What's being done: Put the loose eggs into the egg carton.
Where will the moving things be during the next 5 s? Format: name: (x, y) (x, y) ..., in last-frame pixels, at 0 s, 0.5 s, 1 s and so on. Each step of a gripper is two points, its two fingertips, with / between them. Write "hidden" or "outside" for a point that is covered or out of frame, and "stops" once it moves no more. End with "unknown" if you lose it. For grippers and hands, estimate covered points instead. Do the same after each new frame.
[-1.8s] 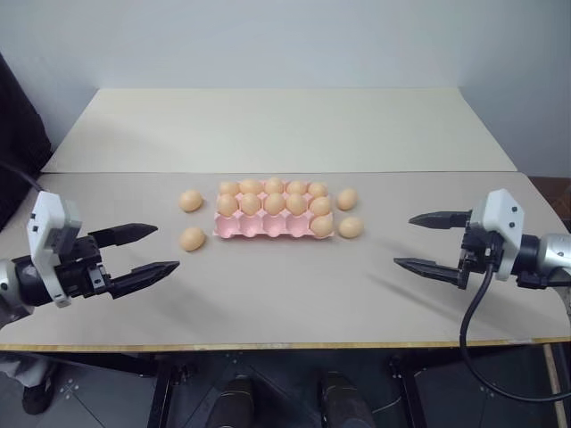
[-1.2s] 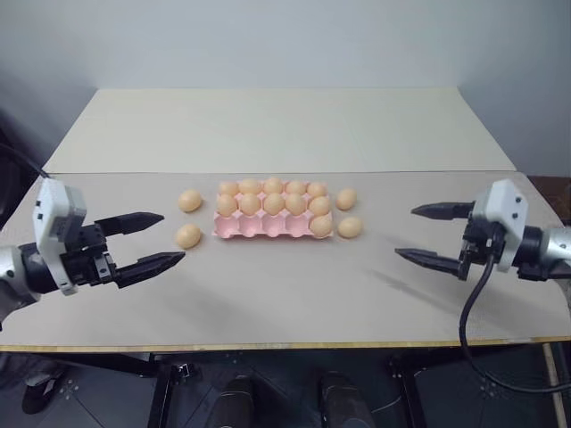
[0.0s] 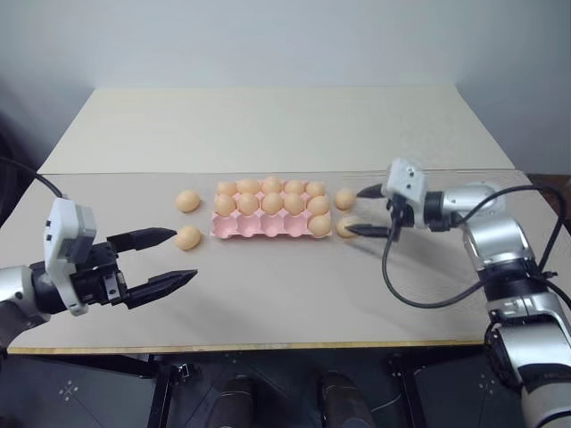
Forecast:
brown egg: (348, 227) (350, 233) (340, 199) (301, 218) (293, 222) (292, 223) (291, 223) (289, 223) (286, 223) hidden hidden
brown egg: (344, 199) (344, 199) hidden hidden hidden hidden (339, 198) (337, 197) (345, 180) (299, 192) (266, 213)
left gripper: (177, 233)/(198, 271) (173, 228)/(194, 267) (171, 222)/(193, 261) (173, 225)/(194, 263) (165, 221)/(186, 259) (154, 216)/(176, 252) (144, 210)/(166, 245) (149, 213)/(170, 249) (147, 215)/(169, 251) (154, 215)/(175, 253) (156, 218)/(175, 255)
right gripper: (356, 194)/(344, 227) (345, 219)/(339, 243) (335, 186)/(328, 210) (299, 198)/(289, 224) (314, 194)/(300, 222) (341, 186)/(323, 215) (368, 178)/(347, 209) (346, 185)/(329, 207) (349, 174)/(331, 190) (304, 185)/(287, 202) (296, 190)/(277, 217)

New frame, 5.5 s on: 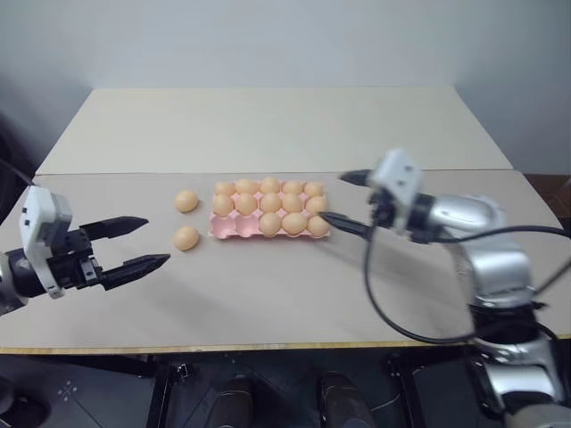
brown egg: (186, 238) (185, 239) (187, 238) (185, 235) (204, 215) (236, 216) (247, 224) stops
left gripper: (149, 221)/(170, 256) (149, 221)/(175, 248) (161, 219)/(190, 238) (173, 221)/(201, 233) (203, 203)/(225, 218) (234, 192)/(256, 214) (190, 191)/(216, 219) (115, 218)/(147, 248) (135, 184)/(170, 199) (182, 191)/(212, 193) (180, 187)/(207, 188)
right gripper: (339, 177)/(318, 214) (375, 191)/(353, 227) (381, 195)/(360, 233) (384, 193)/(361, 232) (387, 185)/(361, 225) (389, 182)/(361, 221) (391, 185)/(365, 223) (396, 200)/(374, 235) (396, 193)/(373, 228) (396, 193)/(372, 230) (401, 191)/(375, 227)

